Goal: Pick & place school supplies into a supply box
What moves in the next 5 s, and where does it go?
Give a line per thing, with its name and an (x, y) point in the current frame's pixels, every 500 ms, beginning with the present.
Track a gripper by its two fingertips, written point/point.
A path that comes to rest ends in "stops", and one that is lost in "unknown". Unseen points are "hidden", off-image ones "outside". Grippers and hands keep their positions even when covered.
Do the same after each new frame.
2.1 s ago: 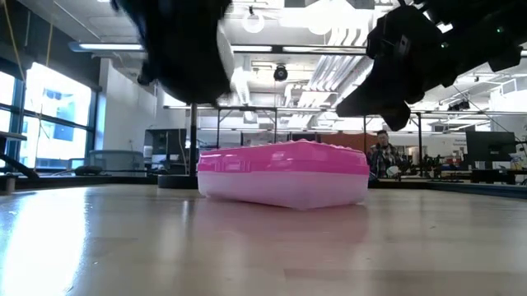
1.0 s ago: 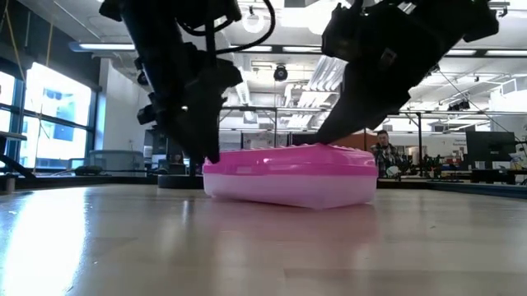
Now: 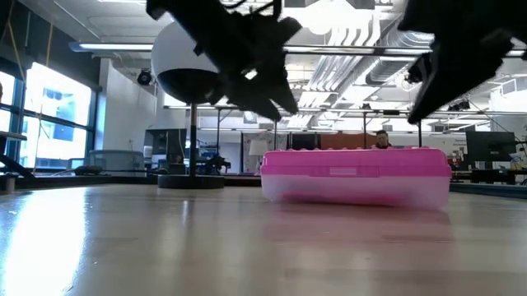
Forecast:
pink plastic supply box: (357, 178) (352, 177) (344, 177) stops
robot's left gripper: (279, 118)/(296, 109) (279, 160)/(297, 156) (271, 162)/(289, 158) (270, 164)/(287, 162) (274, 103)/(286, 97) (157, 47)/(160, 48) (126, 44)/(111, 27) (126, 73)/(116, 59) (127, 91)/(116, 76) stops
robot's right gripper: (411, 118)/(411, 118) (416, 161)/(416, 161) (397, 161)/(397, 161) (396, 160)/(396, 160) (388, 124)/(388, 124) (424, 41)/(424, 41) outside (464, 18)/(464, 18) (426, 61)/(426, 61) stops

